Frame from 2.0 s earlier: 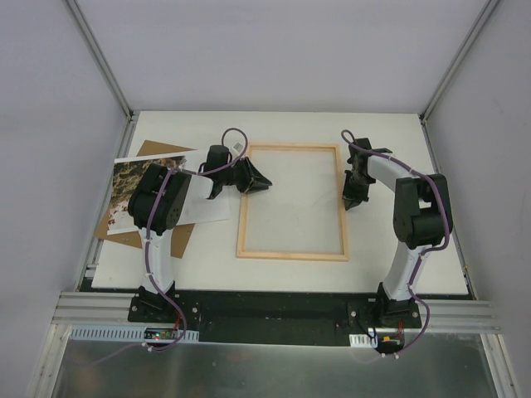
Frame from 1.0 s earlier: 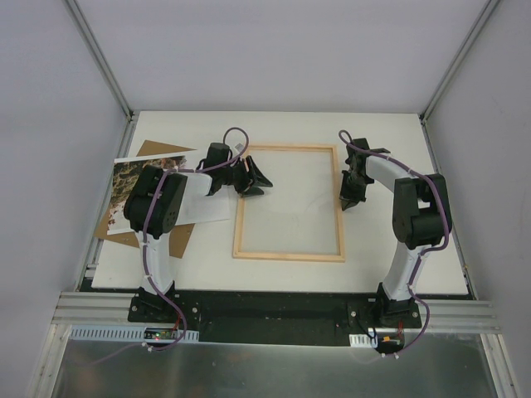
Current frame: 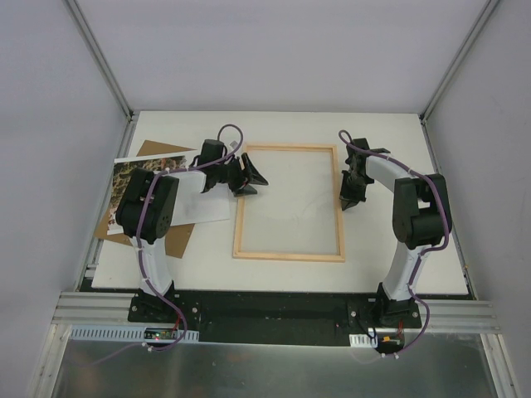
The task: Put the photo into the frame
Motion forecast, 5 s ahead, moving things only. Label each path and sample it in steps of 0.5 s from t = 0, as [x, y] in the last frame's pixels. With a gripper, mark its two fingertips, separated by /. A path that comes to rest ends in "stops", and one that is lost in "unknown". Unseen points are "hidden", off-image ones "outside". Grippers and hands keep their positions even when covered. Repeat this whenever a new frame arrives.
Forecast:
wooden picture frame: [290, 200] [289, 200] [289, 200] [289, 200] [289, 200] [289, 200] [292, 200] [301, 200] [319, 200] [326, 200] [327, 200]
clear glazing pane: [290, 199] [289, 199] [289, 199] [289, 200] [289, 200] [289, 200] [292, 200] [301, 200] [319, 200] [326, 200] [327, 200]
robot's left gripper: [258, 190]/[267, 181] [253, 189]/[263, 180] [247, 189]/[258, 180] [240, 188]/[251, 179] [232, 190]/[243, 182] [236, 189]/[240, 187] [237, 191]/[237, 191] [248, 193]/[249, 193] [267, 192]/[268, 191] [272, 191]/[275, 190] [204, 174]/[225, 164]
robot's right gripper: [343, 209]/[343, 209] [343, 209]/[343, 209] [342, 209]/[342, 209] [342, 209]/[342, 209] [343, 208]/[343, 208] [350, 198]/[352, 198] [353, 189]/[356, 190] [355, 188]/[358, 189] [356, 193]/[359, 194] [356, 194]/[360, 196] [287, 189]/[301, 191]

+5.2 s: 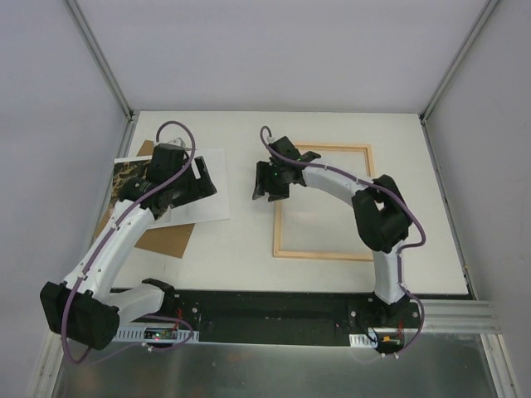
photo print with white back: [169, 190] [169, 190] [169, 190] [169, 190] [169, 190] [169, 190] [169, 189] [170, 188] [180, 182] [209, 166] [240, 159]
robot's left gripper: [191, 196]/[215, 188] [181, 212]/[206, 205] [172, 216]/[196, 202] [164, 213]/[182, 193] [166, 213]/[182, 194] [167, 213]/[183, 195] [167, 213]/[184, 195] [170, 212]/[186, 194] [167, 178]/[189, 163] [194, 154]/[220, 161] [226, 153]/[248, 171]
robot's right gripper: [255, 197]/[269, 199] [233, 200]/[246, 203] [224, 200]/[237, 203] [222, 199]/[235, 202] [220, 198]/[233, 202] [217, 196]/[229, 201] [215, 198]/[226, 204] [219, 200]/[221, 202] [223, 193]/[223, 193] [247, 149]/[247, 149] [269, 141]/[269, 141]

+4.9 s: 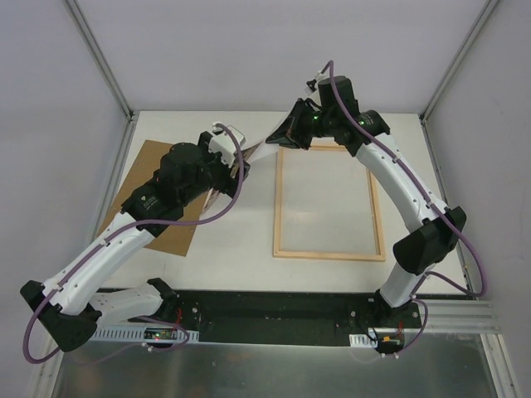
photo print with white back: [239, 159] [246, 160] [251, 160] [252, 161] [258, 160] [276, 149] [300, 150] [296, 184] [296, 192] stops
robot's left gripper: [224, 154]/[247, 171] [239, 155]/[256, 172] [243, 158]/[257, 171] [251, 161]/[259, 169] [259, 156]/[259, 156] [282, 131]/[283, 132] [275, 108]/[276, 108] [268, 169]/[268, 168] [271, 168]/[271, 167] [274, 173]/[275, 172] [276, 168]/[277, 168]
robot's right gripper: [268, 141]/[268, 141] [273, 138]/[273, 138] [278, 137]/[278, 137] [280, 135]/[280, 135] [304, 119]/[327, 136] [406, 135]/[438, 154] [400, 148]/[433, 165] [374, 170]/[403, 184] [380, 187]/[398, 202] [384, 201]/[395, 213] [387, 209]/[392, 215]

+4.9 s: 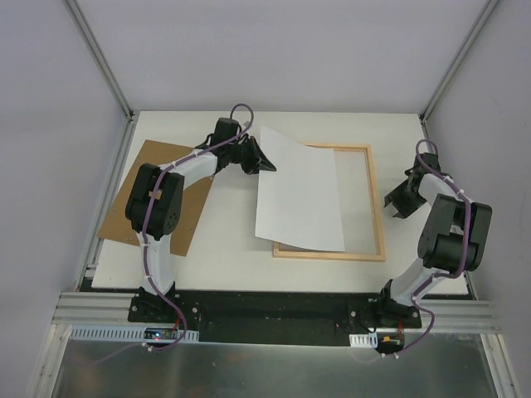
wooden picture frame: [327, 200] [324, 199] [305, 195] [294, 194] [288, 194] [287, 193] [285, 192] [285, 192] [285, 192] [290, 193] [298, 194]
clear glazing pane: [327, 200] [324, 199] [305, 195] [294, 194] [288, 194] [287, 193] hidden hidden hidden hidden hidden
photo print with white back: [298, 193] [297, 193] [290, 192] [292, 193] [290, 191] [290, 190] [286, 191] [285, 191] [285, 192] [290, 192] [298, 194]
robot's left gripper: [276, 168]/[277, 167] [275, 169]/[275, 168] [265, 168]/[266, 168] [266, 171]/[266, 170] [267, 169]/[268, 168] [267, 168]/[269, 167] [252, 174]/[264, 167] [238, 166]/[252, 159] [231, 185]/[237, 182] [239, 187]/[241, 186] [248, 190]/[250, 189]
robot's right gripper: [387, 207]/[394, 215] [378, 206]/[382, 210] [358, 202]/[362, 206] [345, 200]/[350, 203] [341, 199]/[346, 201] [339, 197]/[346, 201] [340, 195]/[349, 200] [343, 189]/[353, 194] [335, 195]/[347, 199] stops

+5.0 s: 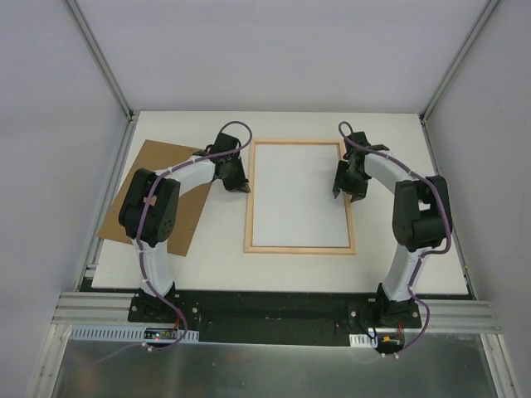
wooden picture frame: [299, 194] [309, 195] [316, 194] [316, 194] [316, 194] [316, 194] [316, 194] [316, 194] [316, 194] [311, 194] [303, 194]
photo print with white back: [299, 194] [309, 195] [316, 194] [316, 194] [316, 194] [316, 194] [316, 194] [316, 194] [316, 194] [311, 194] [303, 194]
brown backing board: [163, 196] [163, 196] [163, 196] [163, 196] [163, 196] [162, 195] [162, 194] [164, 194] [174, 194] [182, 194] [185, 193]
robot's left gripper: [249, 190]/[250, 190] [260, 189]/[262, 188] [260, 184]/[267, 181] [201, 194]/[208, 191] [189, 229]/[195, 226] [190, 228]/[195, 226] [189, 227]/[193, 225] [192, 225]/[193, 224] [209, 222]/[210, 222] [219, 220]/[220, 220] [222, 217]/[223, 217]
robot's right gripper: [337, 197]/[350, 200] [348, 196]/[362, 200] [349, 188]/[365, 193] [315, 191]/[331, 193] [299, 199]/[315, 199] [299, 202]/[315, 202] [299, 203]/[315, 204] [298, 207]/[314, 207] [270, 203]/[285, 204] [246, 199]/[261, 205] [245, 196]/[260, 203]

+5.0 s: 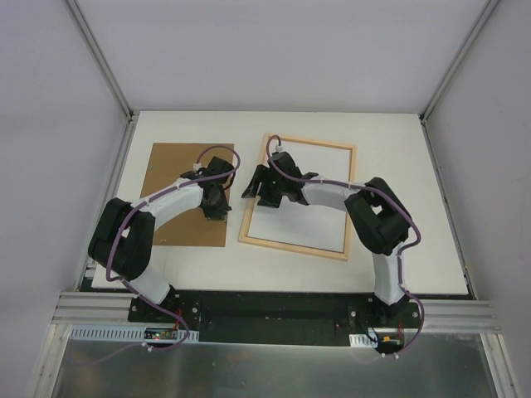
wooden picture frame: [302, 194] [314, 190] [324, 186] stops
photo print with white back: [302, 194] [314, 190] [324, 186] stops
robot's left gripper: [222, 217]/[223, 217] [249, 213]/[250, 213] [249, 211]/[255, 211] [218, 213]/[224, 211] [219, 218]/[224, 216] [222, 218]/[226, 217] stops
robot's right gripper: [244, 196]/[258, 202] [289, 175]/[303, 182] [290, 187]/[305, 193] [261, 194]/[276, 199] [259, 197]/[274, 201] [257, 198]/[272, 202] [256, 200]/[271, 204] [254, 199]/[269, 203] [253, 200]/[268, 204] [248, 200]/[262, 204] [240, 199]/[256, 205]

